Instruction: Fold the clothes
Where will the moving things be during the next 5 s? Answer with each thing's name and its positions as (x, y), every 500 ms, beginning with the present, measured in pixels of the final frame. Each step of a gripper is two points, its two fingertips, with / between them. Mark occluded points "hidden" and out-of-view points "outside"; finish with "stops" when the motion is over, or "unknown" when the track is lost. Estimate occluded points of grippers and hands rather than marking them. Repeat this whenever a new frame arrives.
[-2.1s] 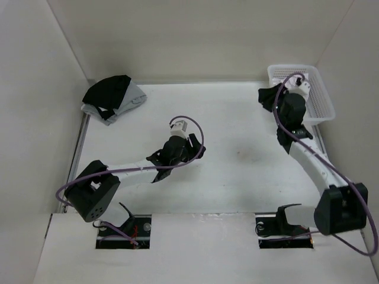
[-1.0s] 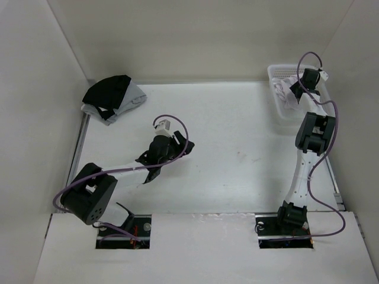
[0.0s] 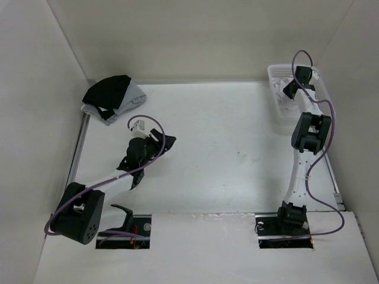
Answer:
white tank top: (291, 93) (291, 94) (274, 93) (227, 121) (198, 146) (201, 138) (198, 135) (191, 136) (180, 146) (171, 152) (180, 147)
robot's left gripper: (167, 142)/(174, 138) (166, 142)/(173, 138) (171, 140)/(177, 136) (156, 133)/(163, 129) (150, 146)/(158, 141) (170, 166)/(178, 164) (169, 157)/(171, 156) (158, 133)/(160, 132) (135, 93)/(136, 92) (137, 100)/(139, 98) (150, 59)/(152, 57)
robot's right gripper: (288, 94)/(288, 94) (288, 93)/(288, 93) (298, 36)/(298, 36) (250, 58)/(250, 58) (222, 96)/(222, 96) (231, 113)/(234, 116) (221, 125)/(224, 127) (225, 117)/(225, 117) (234, 137)/(234, 137) (198, 194)/(198, 194) (206, 163)/(206, 163)

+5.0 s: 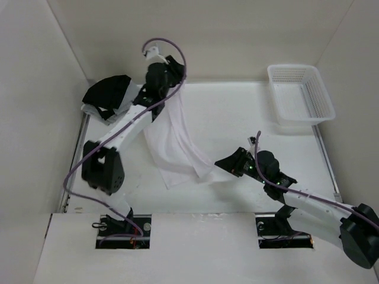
white tank top: (179, 147) (183, 143) (183, 141) (184, 143) (186, 144) stops
robot's left gripper: (178, 71)/(185, 68) (172, 118)/(179, 116) (163, 174)/(168, 172) (166, 180)/(169, 179) (149, 170)/(152, 168) (146, 183)/(152, 179) (148, 185)/(154, 181) (147, 181)/(153, 177) (147, 179)/(152, 176) (147, 177)/(153, 174) (145, 176)/(151, 171)
robot's right gripper: (215, 163)/(217, 164) (204, 165)/(206, 165) (201, 176)/(203, 175) (217, 156)/(217, 156) (240, 157)/(243, 159) (227, 160)/(232, 161) (225, 164)/(226, 164) (222, 186)/(222, 186) (230, 159)/(232, 159) (228, 174)/(228, 174) (229, 169)/(231, 169)

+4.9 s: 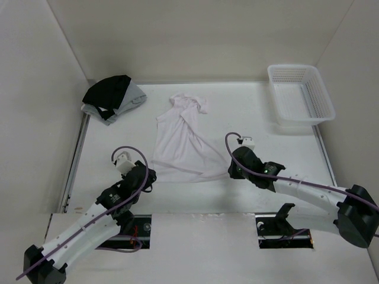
white tank top: (187, 146) (187, 146) (187, 146) (187, 146) (187, 146) (187, 146) (187, 146) (187, 146) (188, 144) (191, 140) (195, 135)
robot's left gripper: (147, 176)/(153, 171) (144, 176)/(150, 172) (149, 177)/(156, 174) (150, 183)/(157, 179) (148, 183)/(156, 179) (148, 186)/(156, 182) (151, 183)/(156, 180) (153, 179)/(156, 177) (153, 178)/(155, 177) (152, 156)/(154, 155) (103, 93)/(105, 92)
robot's right gripper: (229, 170)/(229, 170) (229, 167)/(232, 167) (226, 178)/(229, 178) (230, 167)/(234, 167) (226, 183)/(226, 183) (233, 168)/(238, 169) (231, 170)/(237, 172) (230, 170)/(234, 172) (229, 173)/(232, 175) (233, 154)/(233, 154) (281, 90)/(281, 90)

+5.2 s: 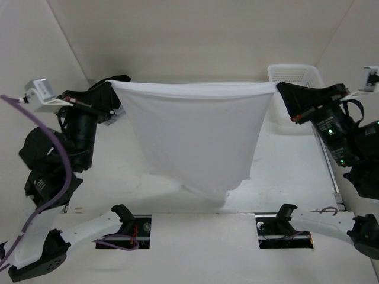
white tank top: (197, 133) (196, 103) (192, 46) (190, 102) (190, 146) (191, 136) (191, 124) (191, 124) (191, 124) (191, 126) (195, 141)
robot's left gripper: (109, 82)/(111, 81) (150, 80)/(151, 79) (123, 25)/(125, 24) (139, 146)/(140, 145) (145, 169)/(146, 168) (150, 110)/(151, 108) (148, 117)/(153, 113) (148, 151)/(153, 146) (152, 149)/(155, 145) (153, 147)/(155, 146) (151, 132)/(152, 131)
robot's right gripper: (278, 80)/(278, 80) (239, 62)/(239, 62) (258, 24)/(258, 24) (237, 154)/(237, 154) (233, 186)/(233, 186) (231, 110)/(231, 110) (229, 109)/(231, 110) (231, 146)/(234, 148) (225, 145)/(229, 148) (226, 146)/(226, 146) (240, 136)/(240, 136)

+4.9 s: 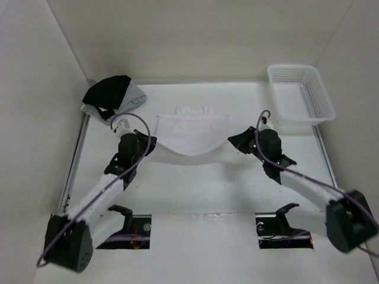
white tank top: (193, 131) (200, 166) (194, 154) (197, 148) (198, 155) (198, 157) (200, 156) (218, 151) (208, 153) stops
robot's left gripper: (154, 138)/(156, 137) (149, 137)/(150, 136) (150, 124)/(151, 123) (154, 133)/(155, 132) (154, 157)/(155, 156) (148, 165)/(153, 162) (151, 164)/(156, 161) (164, 161)/(169, 159) (157, 158)/(162, 155) (159, 163)/(164, 160) (161, 157)/(167, 154)
robot's right gripper: (229, 138)/(229, 138) (249, 137)/(249, 137) (231, 118)/(231, 118) (237, 128)/(237, 128) (235, 159)/(235, 159) (236, 160)/(241, 162) (241, 148)/(241, 148) (231, 130)/(231, 130) (185, 154)/(188, 153) (223, 144)/(223, 144) (257, 142)/(263, 146)

